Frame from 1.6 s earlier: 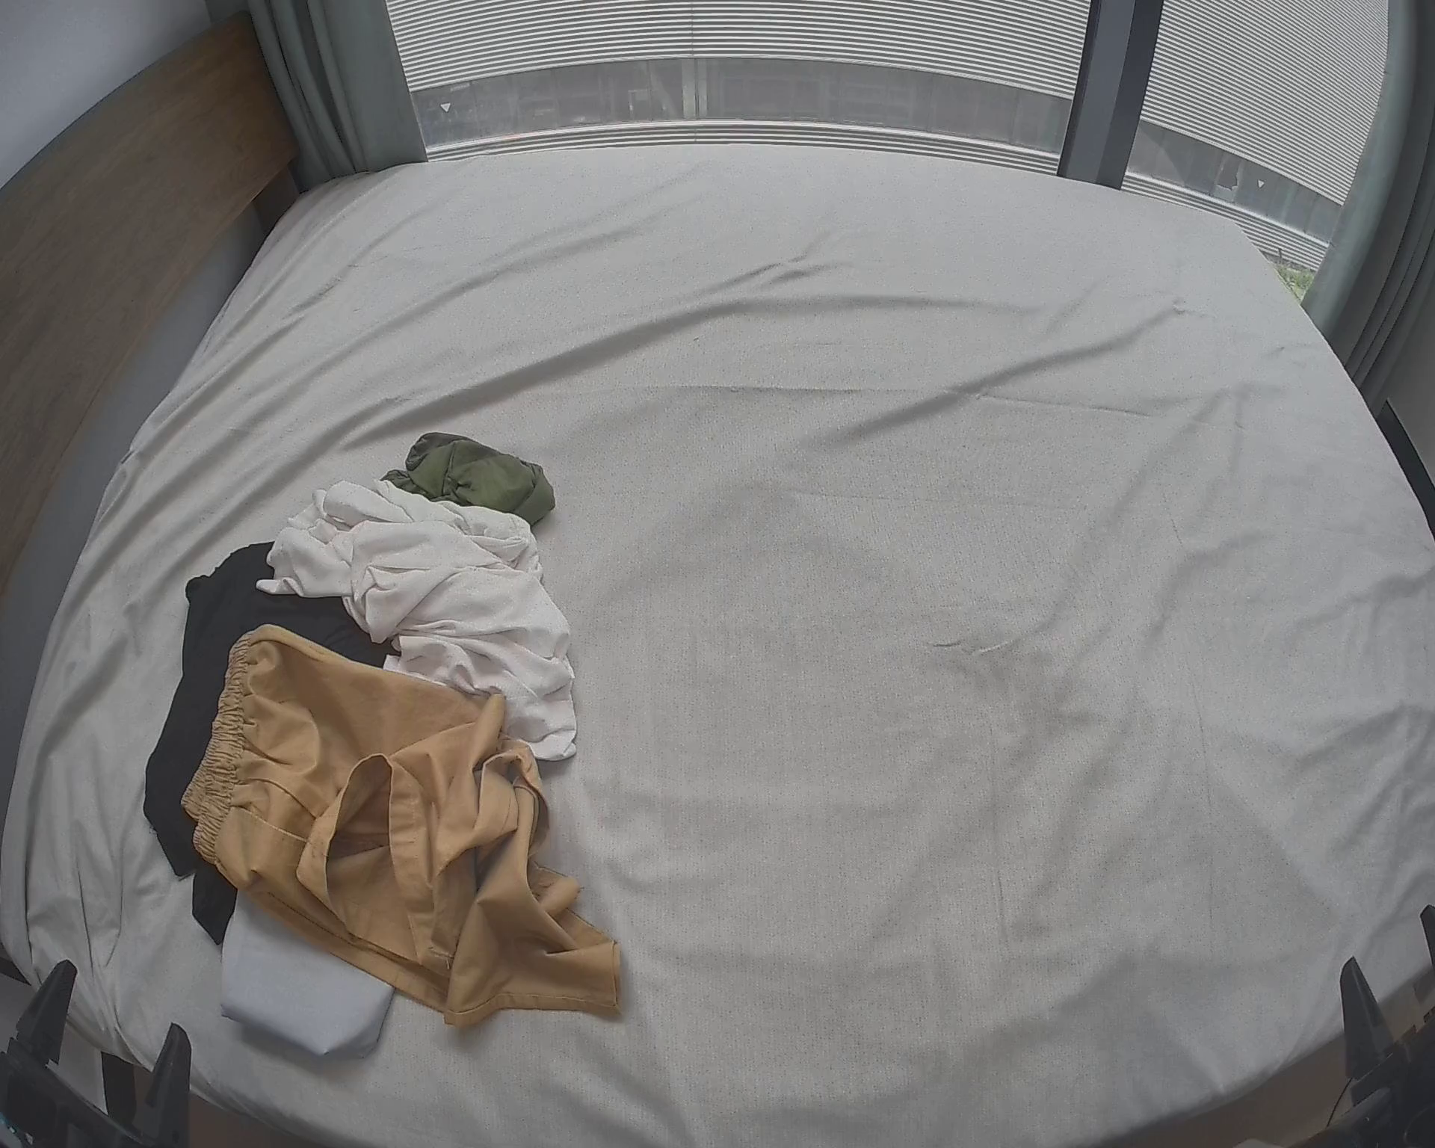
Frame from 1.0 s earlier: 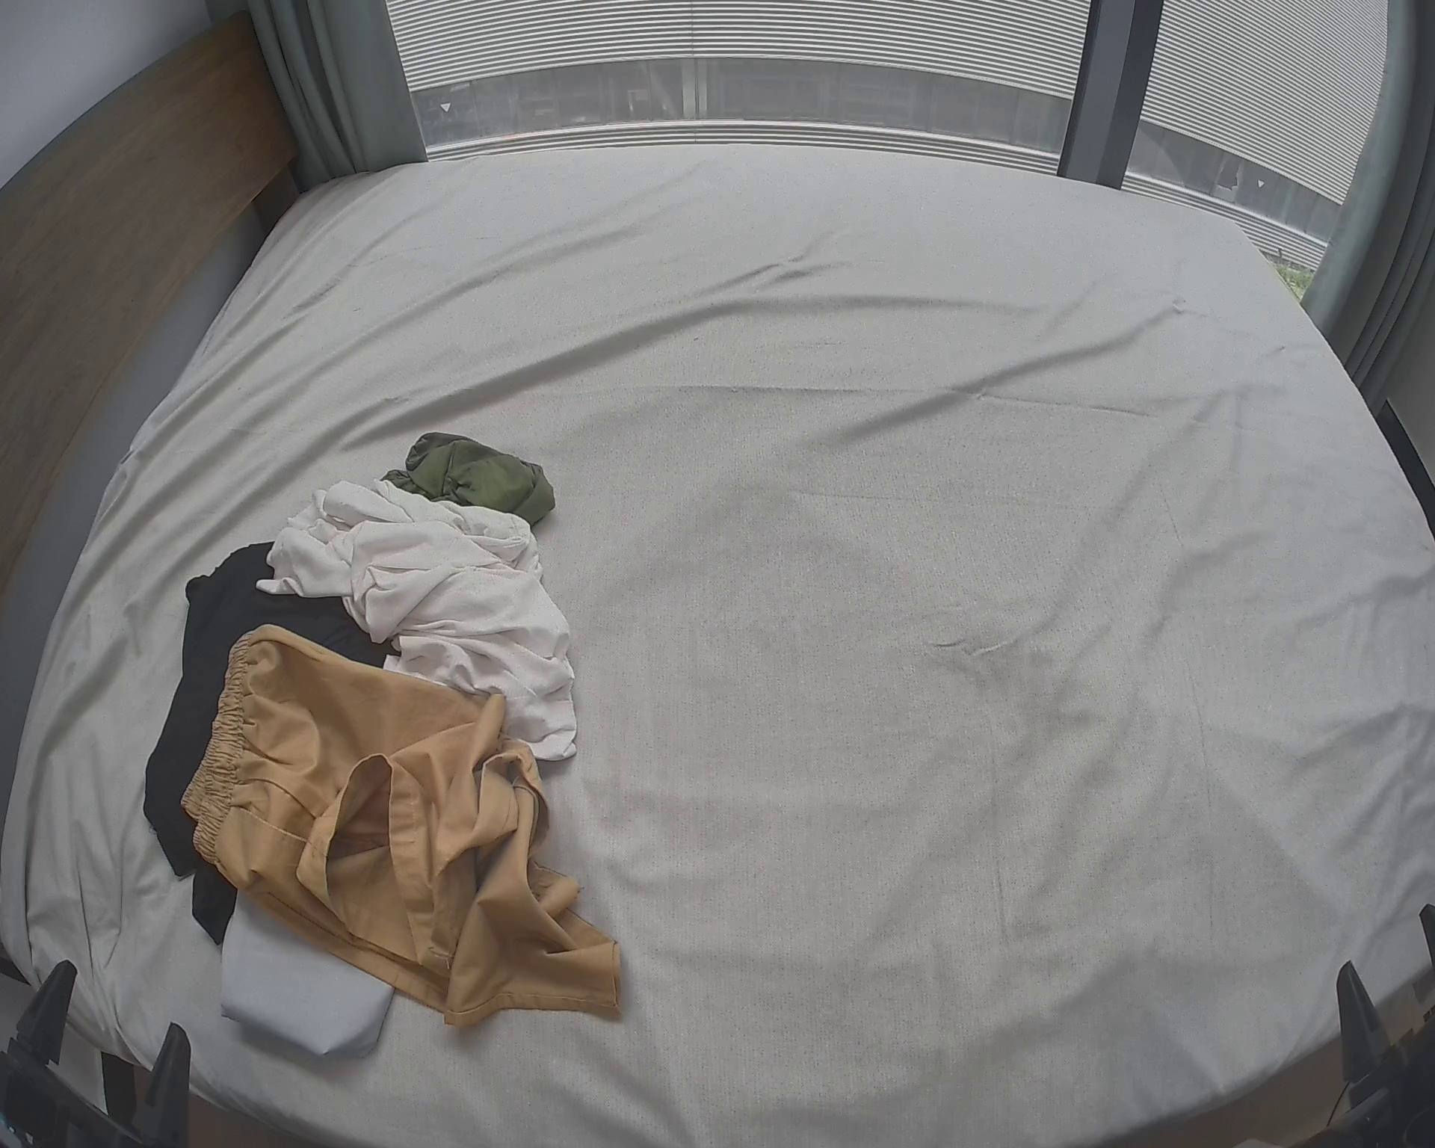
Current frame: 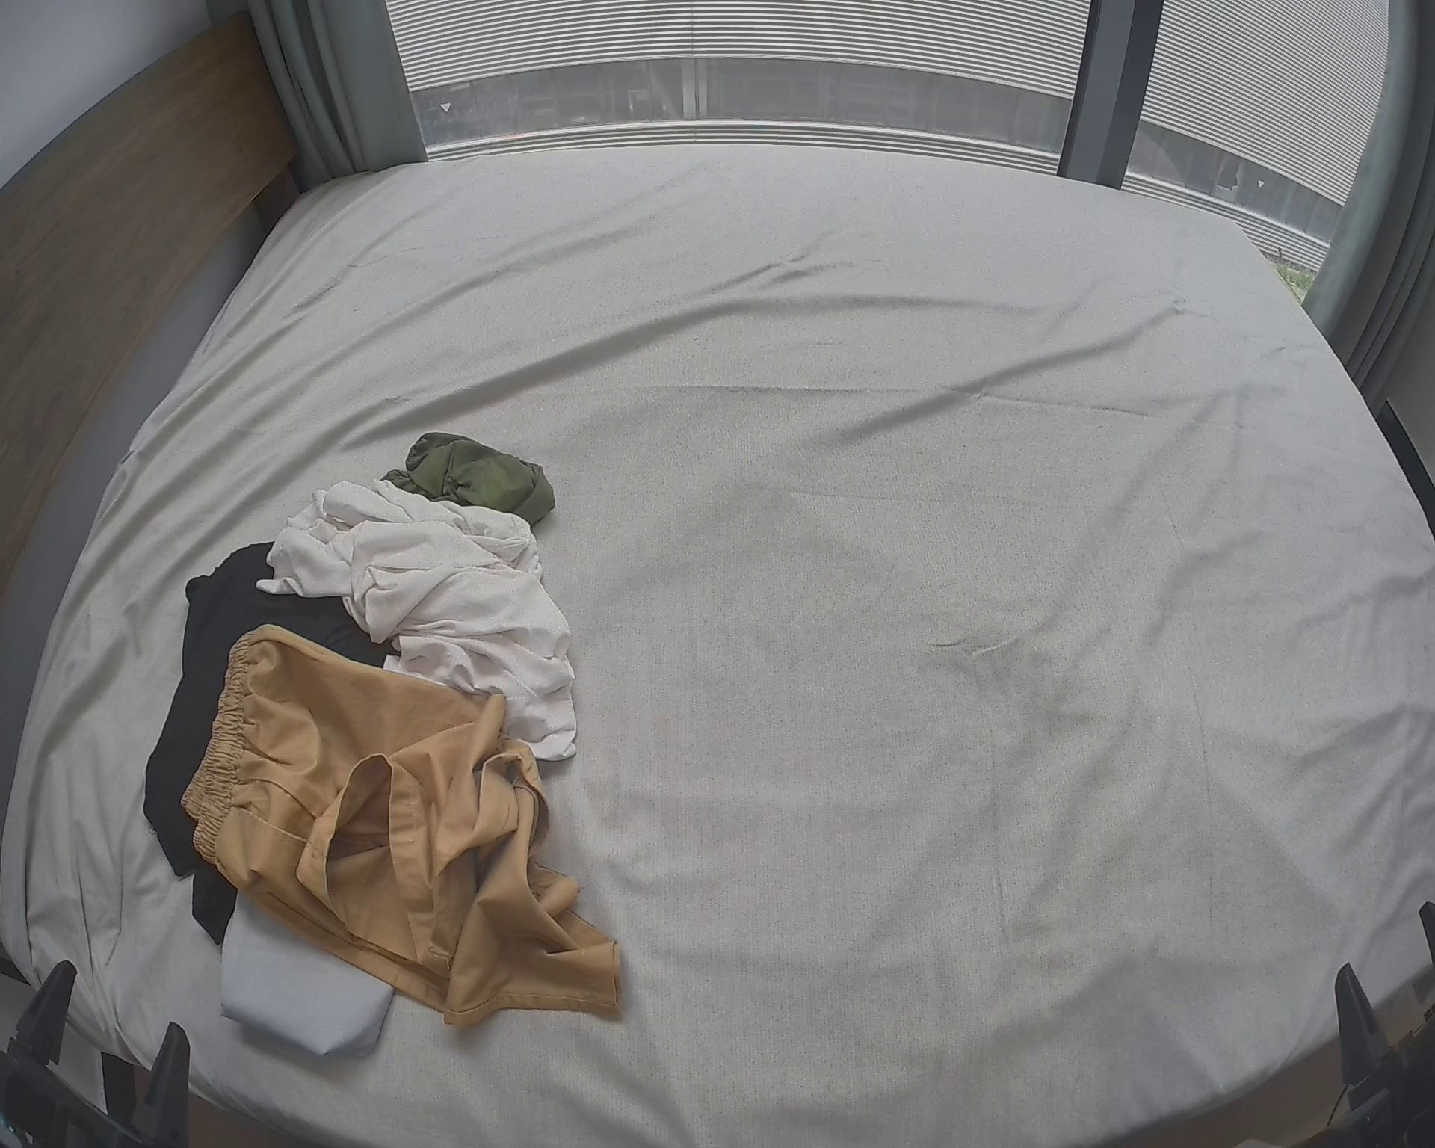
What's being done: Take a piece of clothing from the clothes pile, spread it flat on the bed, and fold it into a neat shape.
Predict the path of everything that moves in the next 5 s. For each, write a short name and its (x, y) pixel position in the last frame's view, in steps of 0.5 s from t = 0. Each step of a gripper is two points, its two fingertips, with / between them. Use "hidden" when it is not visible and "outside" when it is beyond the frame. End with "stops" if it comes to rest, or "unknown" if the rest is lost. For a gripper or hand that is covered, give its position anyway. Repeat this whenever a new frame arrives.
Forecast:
robot's right gripper: (1353, 958)/(1429, 900) outside (1279, 764)/(1311, 706) (1073, 810)/(1138, 741) (900, 871)/(990, 790) (732, 919)/(836, 843) (636, 959)/(739, 890) (564, 977)/(665, 917) (543, 1001)/(641, 946) (512, 1009)/(609, 958) (538, 966)/(574, 951)

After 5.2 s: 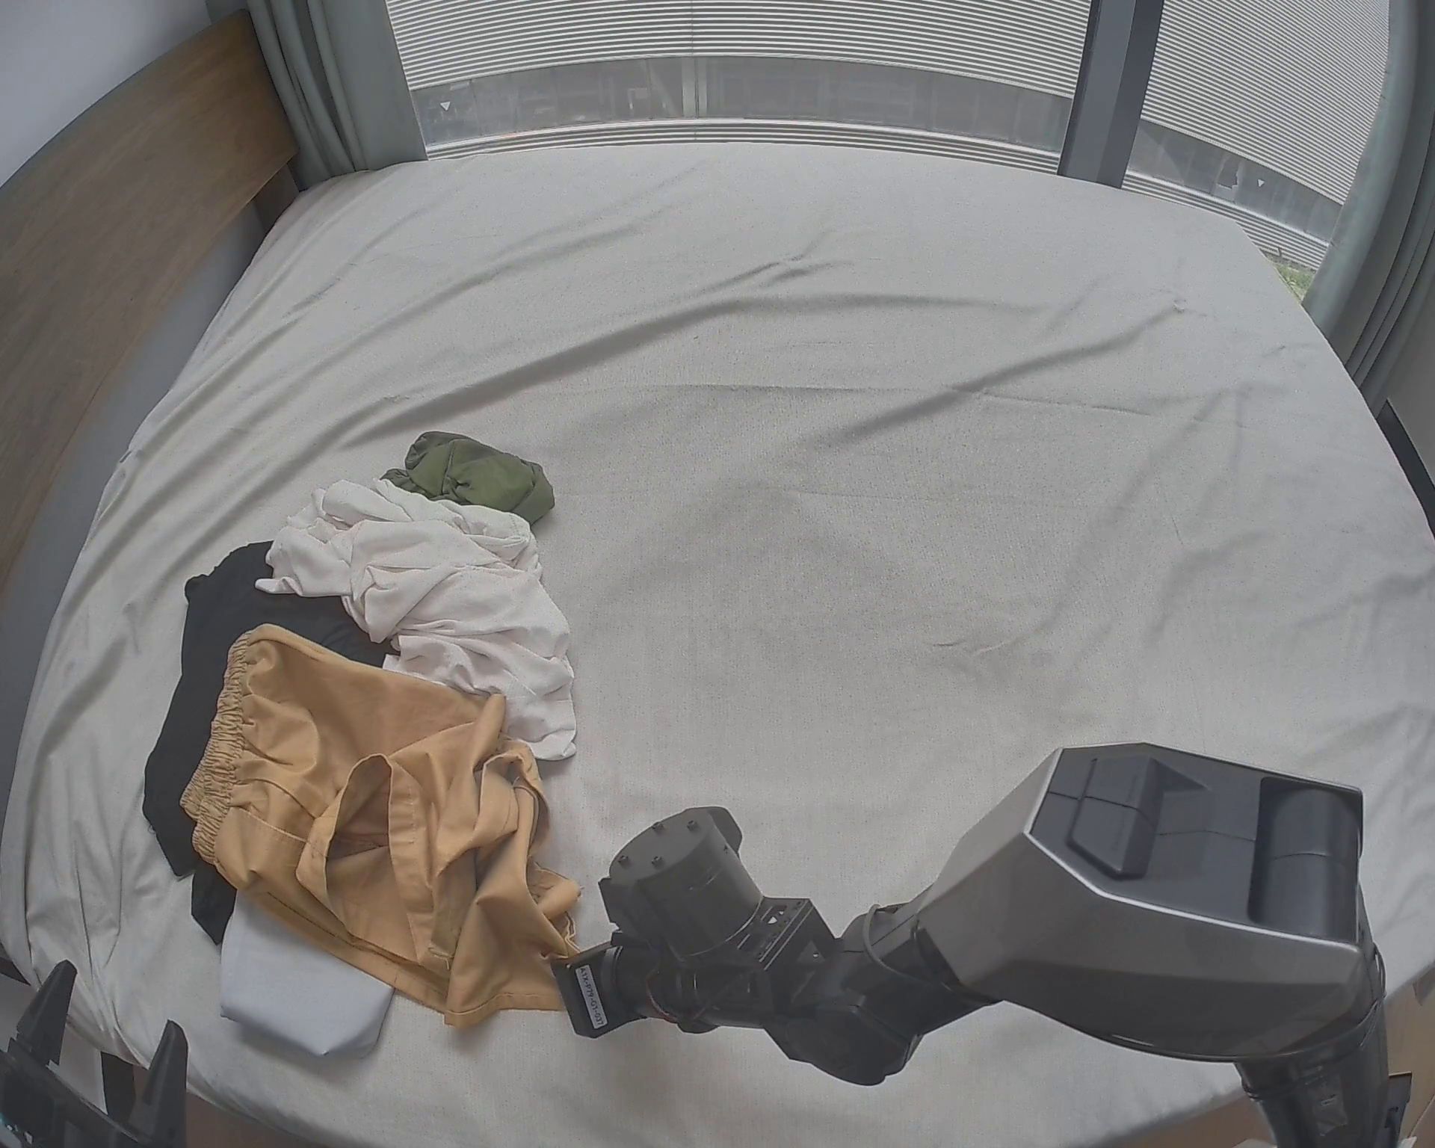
tan shorts: (390, 827) (405, 835) (447, 845) (484, 856) (543, 871) (617, 882) (687, 891) (736, 898) (786, 903) (801, 904) (803, 904)
robot's right gripper: (556, 957)/(563, 954) (639, 949)/(647, 947) (733, 929)/(741, 926) (771, 921)/(780, 917) (843, 919)/(851, 916) (931, 908)/(939, 906) (1014, 906)/(1021, 904) (1060, 908)/(1067, 906) (1107, 907)/(1113, 905) (1106, 905)/(1130, 901) (1138, 822)/(1221, 809)

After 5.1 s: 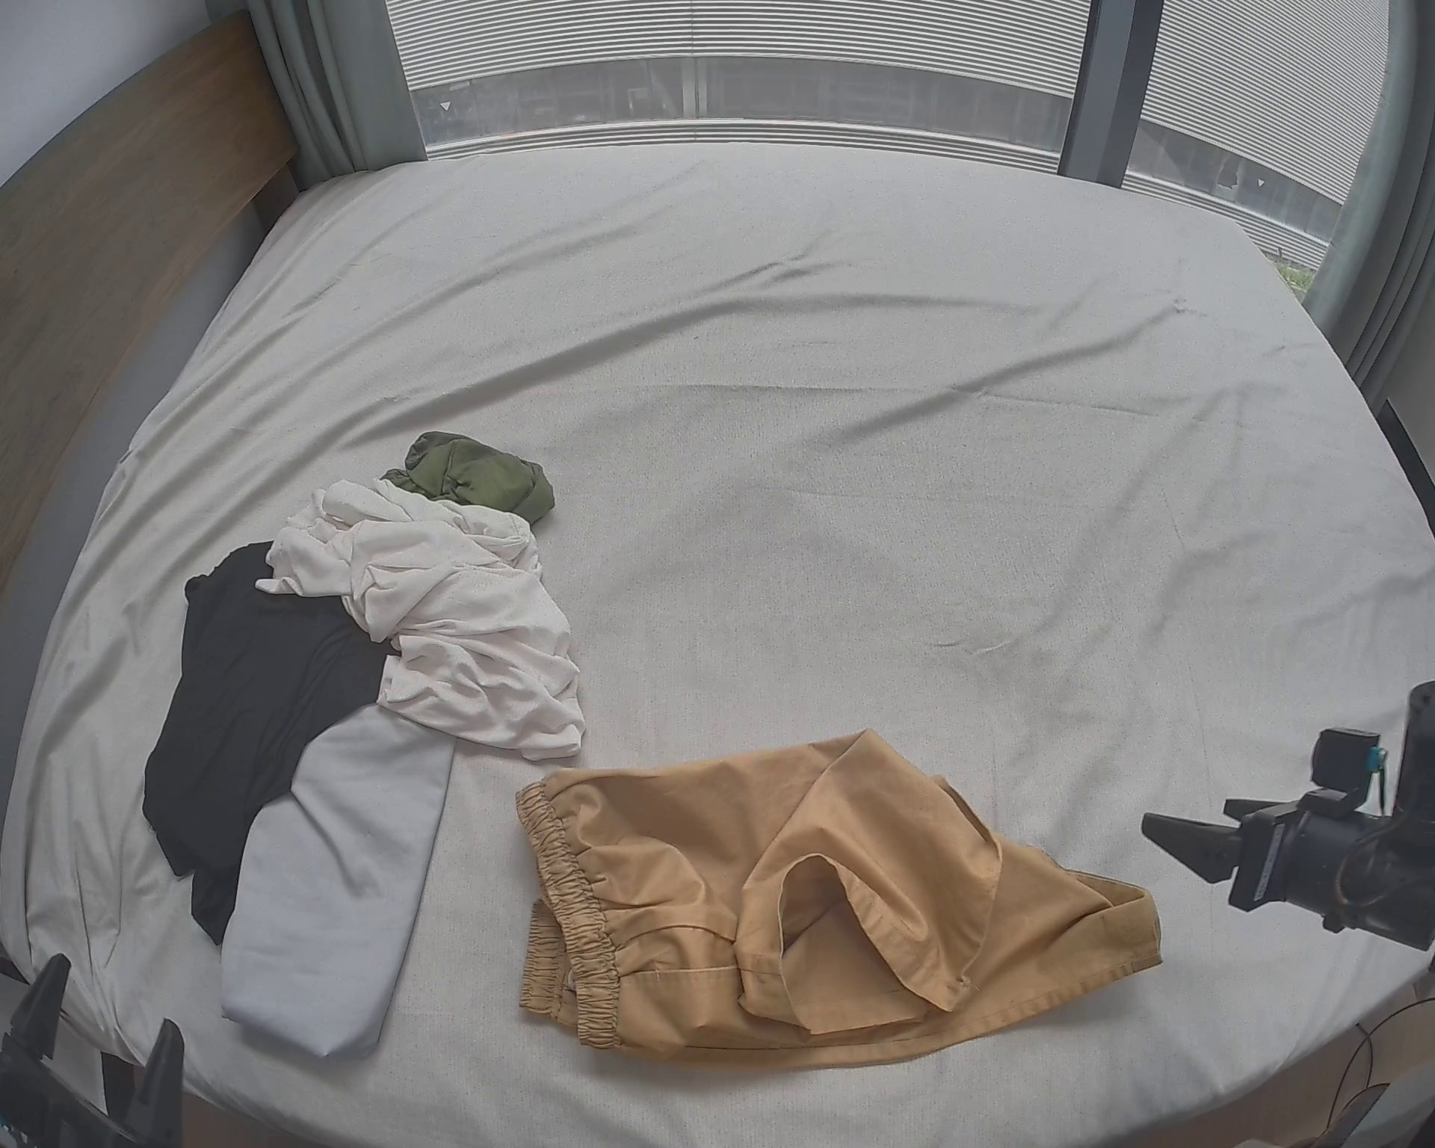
robot's left gripper: (56, 949)/(157, 1016) outside (111, 757)/(68, 919) (183, 659)/(177, 743) (264, 669)/(316, 732) (280, 706)/(338, 765) stops
robot's right gripper: (1158, 807)/(1236, 791) (1191, 827)/(1223, 767) (1153, 843)/(1158, 758) (917, 888)/(978, 817) (813, 983)/(890, 908) (746, 982)/(832, 919) (720, 974)/(808, 917) (714, 979)/(786, 934) (757, 955)/(762, 953) (872, 902)/(876, 900) (974, 845)/(976, 843)

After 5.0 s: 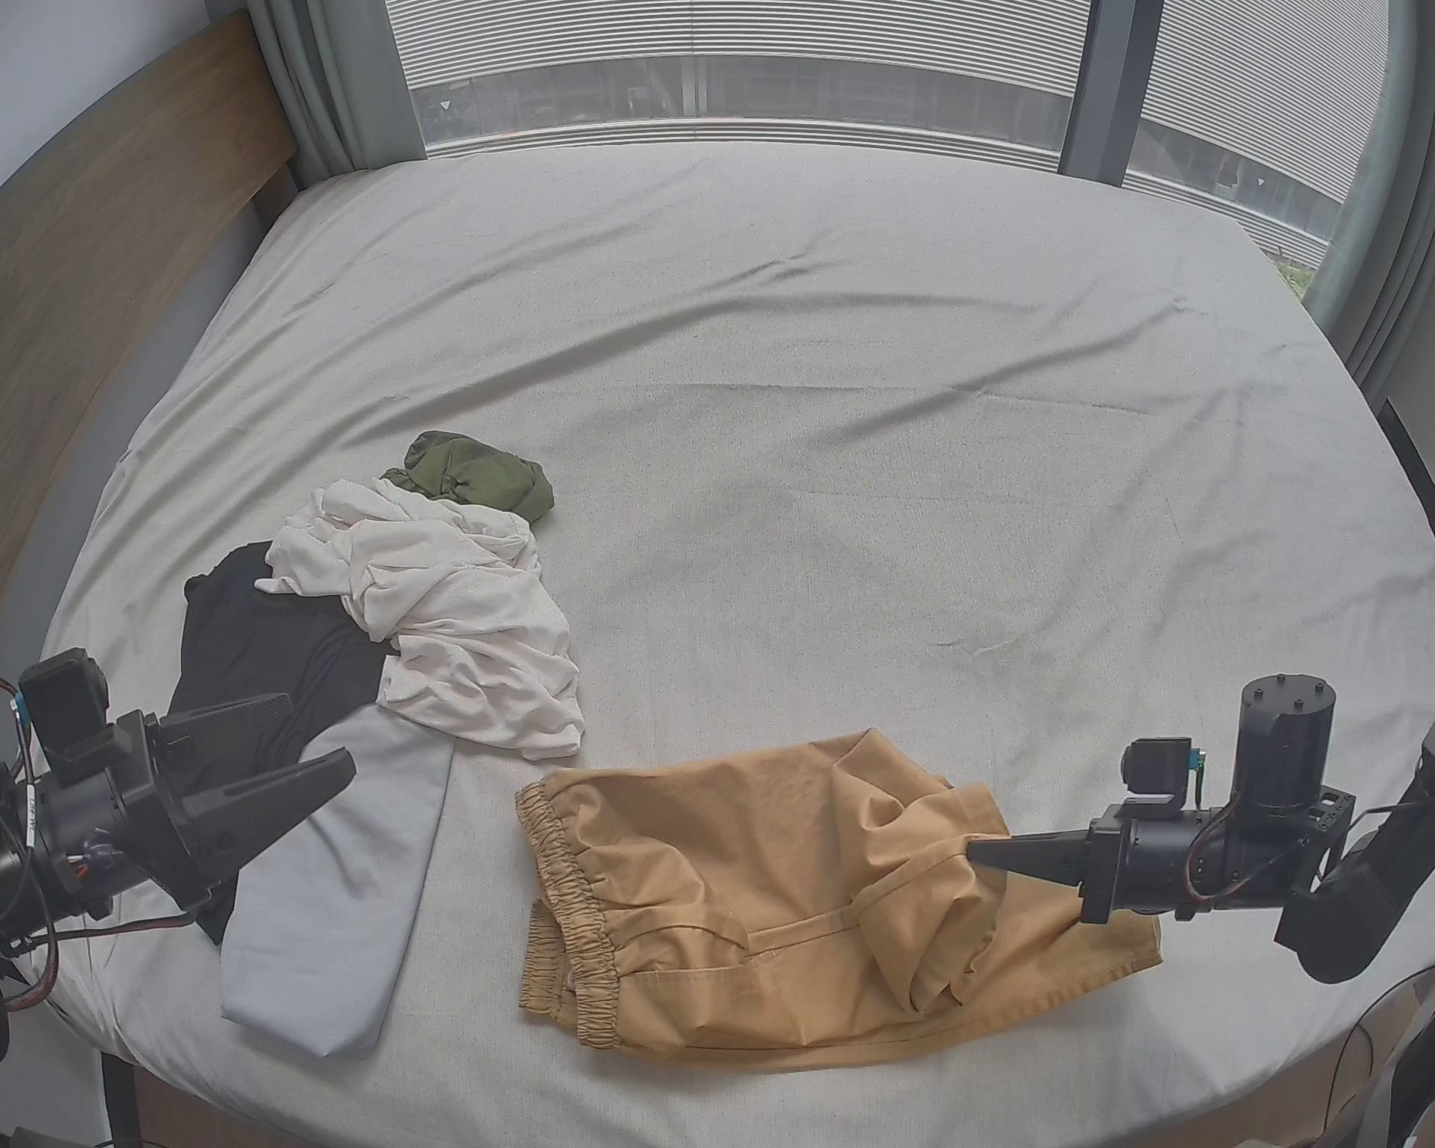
robot's right gripper: (974, 845)/(976, 843) (1015, 871)/(1016, 870) (1009, 896)/(1010, 895) (978, 920)/(994, 885) (913, 965)/(934, 915) (806, 1001)/(835, 937) (712, 988)/(756, 934) (704, 972)/(741, 931) (763, 944)/(766, 941) (966, 833)/(968, 831) (1101, 808)/(1102, 807)

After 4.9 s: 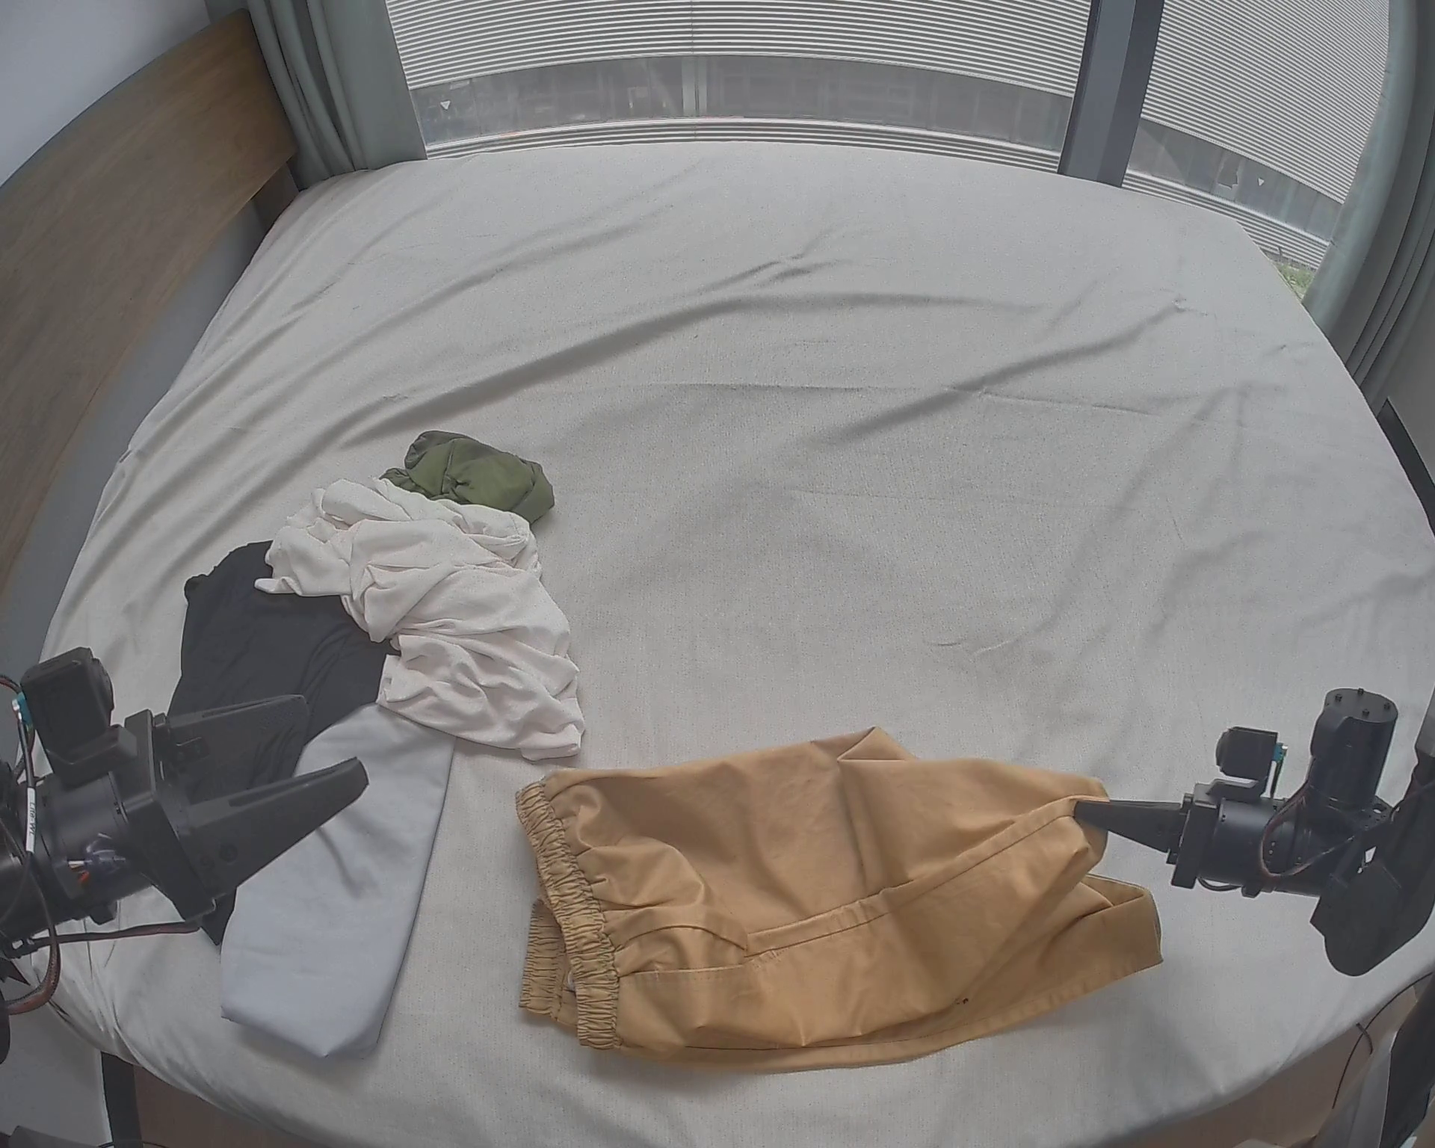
robot's left gripper: (299, 701)/(352, 769) (306, 712)/(360, 779) (311, 715)/(365, 784) (312, 714)/(366, 784) (311, 714)/(366, 784) (312, 714)/(366, 784) (314, 709)/(368, 777) (366, 694)/(426, 761) (459, 764)/(532, 836) (520, 888)/(597, 945) (549, 946)/(627, 1000)
robot's right gripper: (1086, 805)/(1087, 804) (1088, 872)/(1088, 871) (1041, 902)/(1049, 875) (1020, 882)/(1023, 857) (1004, 896)/(1003, 867) (976, 892)/(977, 889) (978, 876)/(979, 874) (1010, 785)/(1010, 784) (1027, 764)/(1026, 763) stops

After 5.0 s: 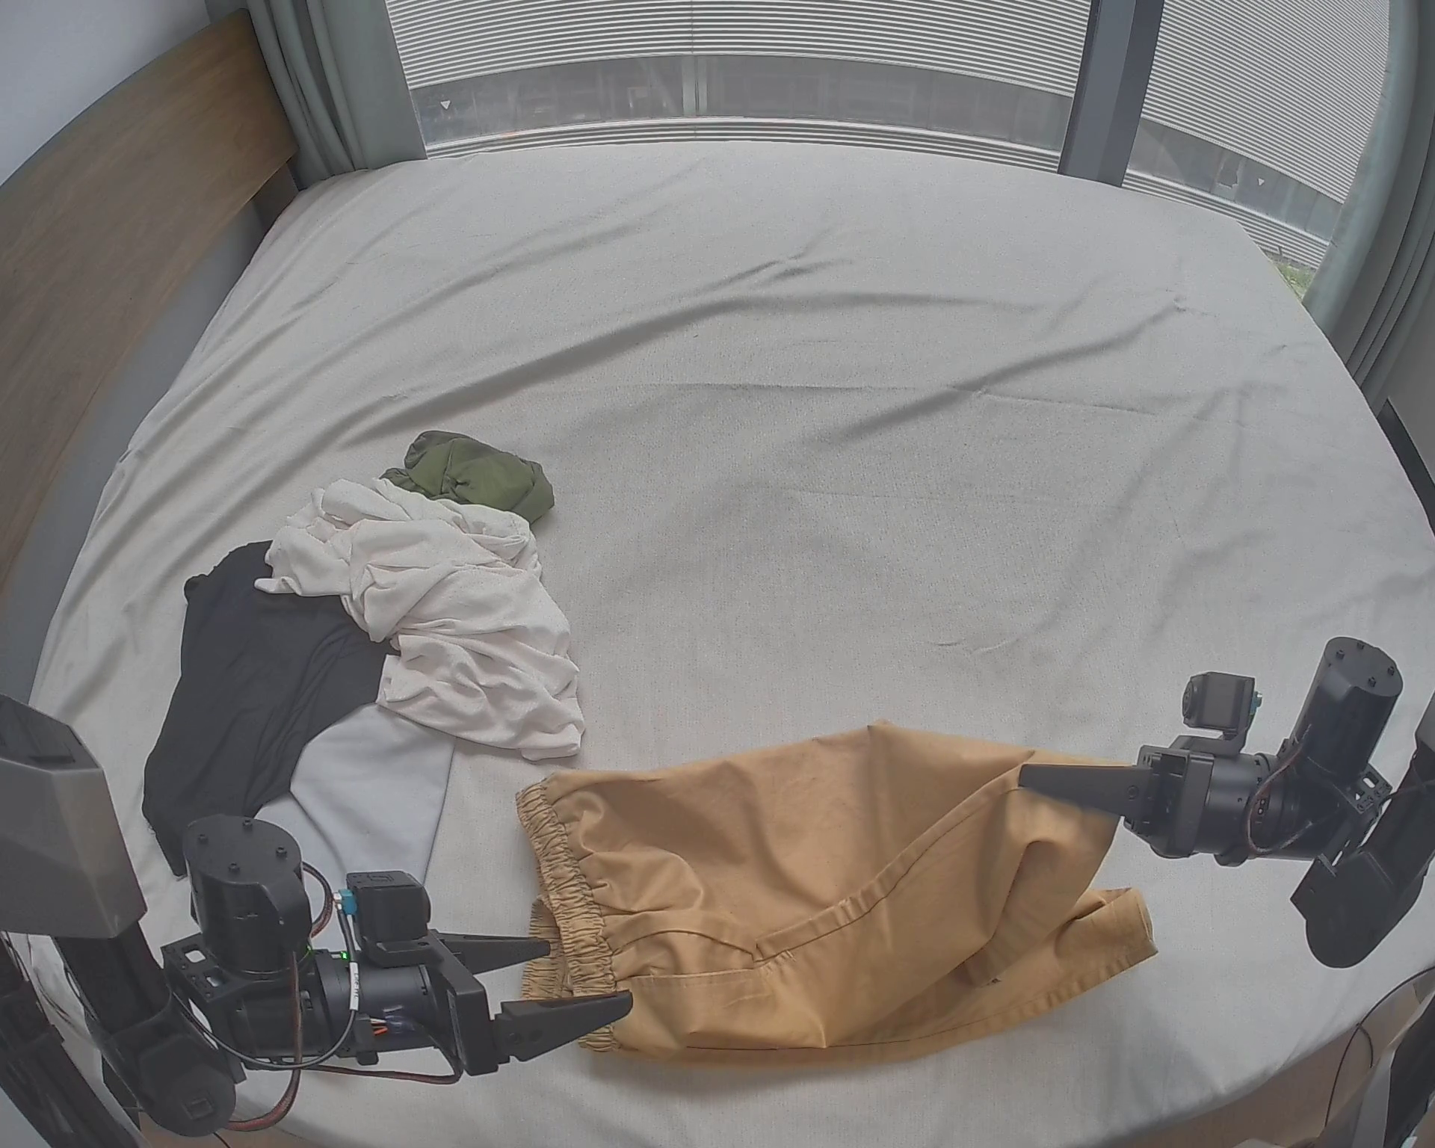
tan shorts: (825, 888) (827, 888) (828, 888) (830, 888) (832, 888) (832, 887) (828, 885) (823, 883) (821, 874) (817, 857) (812, 831)
robot's left gripper: (549, 946)/(627, 1000) (560, 963)/(638, 1012) (595, 967)/(672, 1003) (657, 954)/(733, 981) (694, 943)/(773, 974) (726, 953)/(752, 963) (710, 905)/(715, 906) (674, 787)/(678, 787) (638, 737)/(642, 738) (611, 665)/(615, 666) (574, 601)/(578, 602)
robot's right gripper: (1024, 769)/(1024, 768) (1021, 773)/(1021, 772) (1019, 776)/(1018, 775) (1020, 776)/(1019, 776) (1021, 775)/(1020, 774) (1021, 774)/(1020, 773) (1021, 773)/(1021, 773) (1025, 772)/(1025, 771) (1042, 753)/(1041, 752) (1069, 708)/(1069, 708) (1108, 636)/(1107, 636)

